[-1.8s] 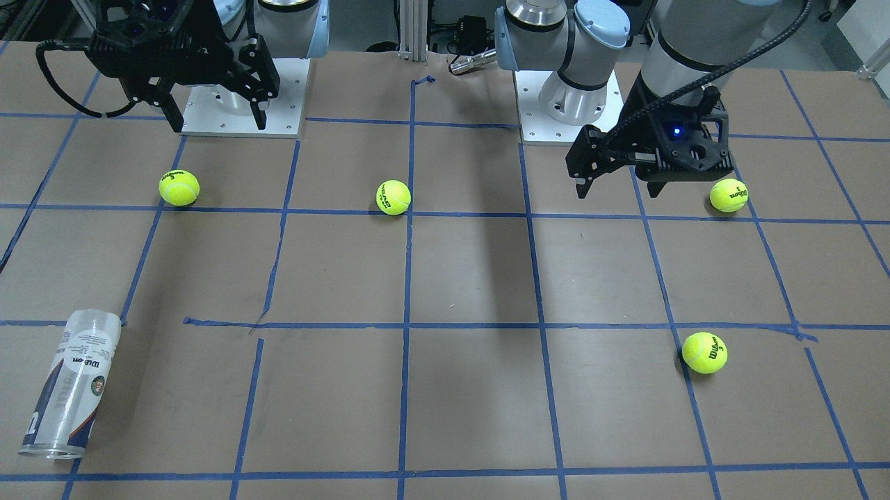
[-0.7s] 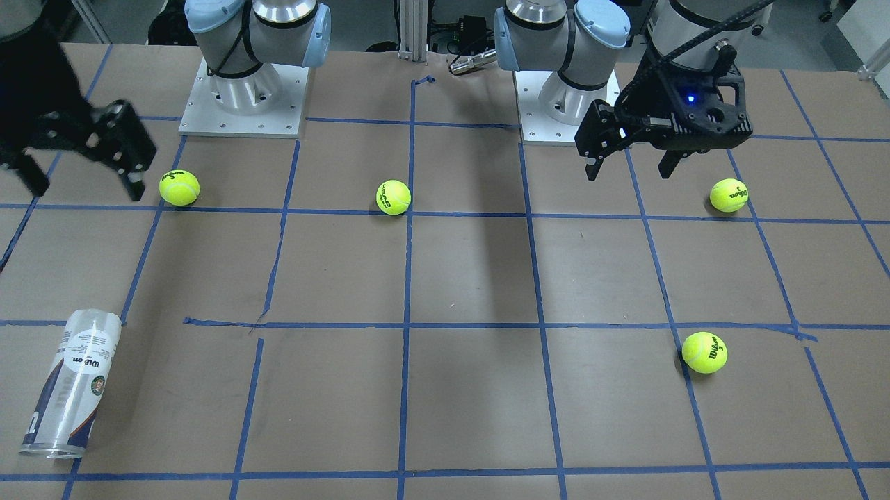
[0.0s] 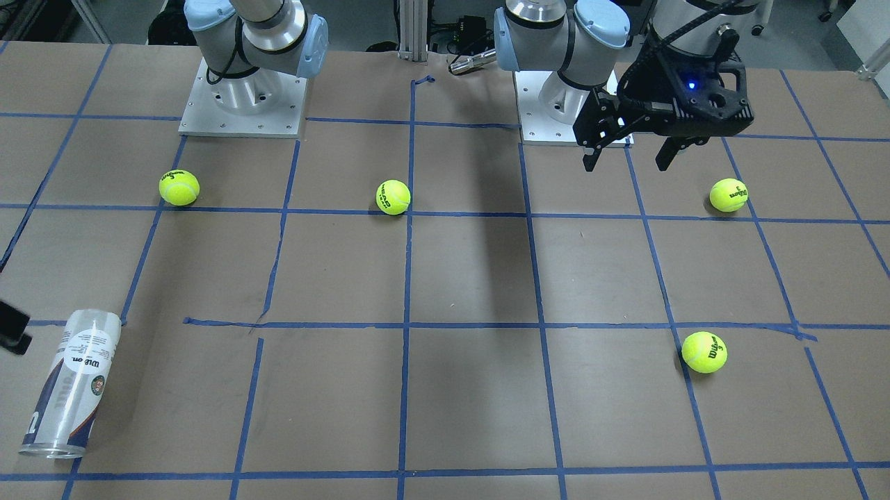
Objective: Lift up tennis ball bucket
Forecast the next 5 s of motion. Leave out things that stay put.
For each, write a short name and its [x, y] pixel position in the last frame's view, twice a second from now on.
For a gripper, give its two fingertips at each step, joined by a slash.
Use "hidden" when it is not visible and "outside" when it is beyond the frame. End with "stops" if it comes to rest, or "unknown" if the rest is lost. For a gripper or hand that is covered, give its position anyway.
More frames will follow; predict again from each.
clear tennis ball can with white and blue label: [72, 383] [72, 383] [72, 383] [80, 381] [94, 376] [108, 371] [179, 362] [267, 352] [354, 343] [377, 345] [401, 346]
robot's left gripper: [657, 166]/[591, 168] [654, 165]/[589, 166] [655, 164]/[590, 166] [655, 164]/[590, 166] [655, 162]/[590, 165] [656, 161]/[591, 163] [657, 159]/[592, 161] [683, 158]/[618, 163] [708, 155]/[644, 162] stops
robot's right gripper: outside [10, 454]/outside [59, 461]/outside [90, 451]/[33, 451] [84, 452]/[35, 452] [103, 444]/[48, 449] [255, 404]/[201, 425] [349, 368]/[307, 397] [423, 352]/[398, 389] [465, 331]/[466, 371] [475, 324]/[482, 361]

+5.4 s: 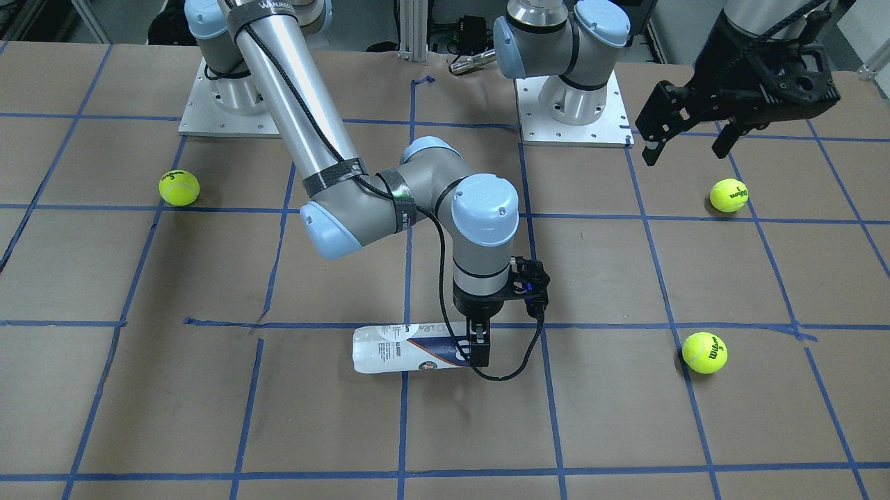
clear tennis ball can with white and blue label: [419, 347] [420, 345] [420, 342] [420, 342] [420, 342] [420, 342] [420, 342] [418, 342] [431, 350] [485, 373] [538, 396]
robot's left gripper: [714, 155]/[650, 162] [715, 159]/[652, 167] [714, 180]/[654, 188] [664, 264]/[613, 266] [602, 323]/[562, 324] [534, 342]/[498, 341] [497, 346]/[465, 346] [476, 340]/[447, 341] [463, 343]/[454, 344] [495, 383]/[493, 384] [546, 394]/[542, 394]
robot's right gripper: [473, 315]/[476, 359] [470, 308]/[468, 356] [411, 250]/[389, 303] [309, 153]/[262, 203] [291, 139]/[232, 183] [278, 137]/[202, 164] [268, 127]/[187, 132] [245, 131]/[167, 126] [243, 127]/[168, 117] [243, 126]/[169, 115] [245, 124]/[165, 123]

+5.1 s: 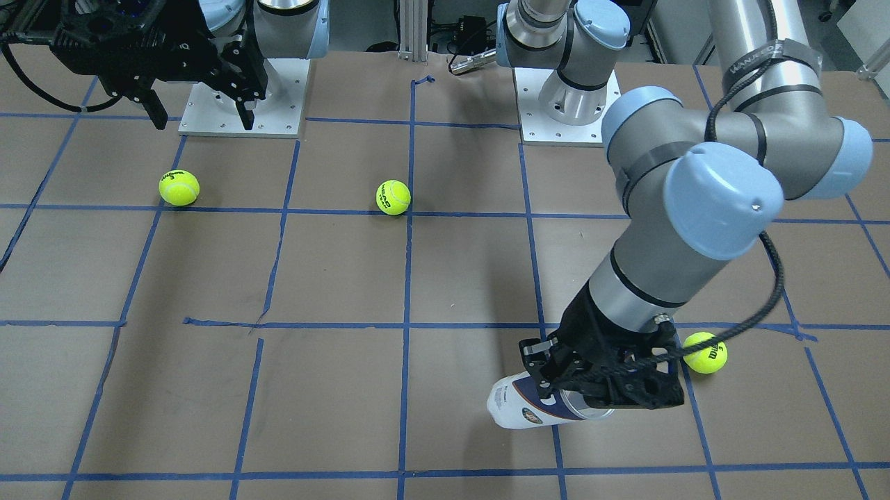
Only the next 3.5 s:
clear tennis ball can with white and blue label: [548, 400] [533, 391] [519, 383] [506, 377] [509, 372] stops
robot's left gripper: [548, 392]/[543, 391] [521, 377]/[517, 376] [499, 373]/[494, 372] [507, 372]/[478, 364] [539, 349]/[471, 330] [623, 285]/[544, 274] [710, 252]/[635, 253] [694, 223]/[625, 224]
robot's right gripper: [244, 124]/[164, 124] [222, 132]/[142, 131] [228, 147]/[151, 146] [229, 153]/[154, 153] [230, 164]/[156, 163] [237, 164]/[162, 167] [227, 162]/[150, 163] [203, 163]/[122, 158]

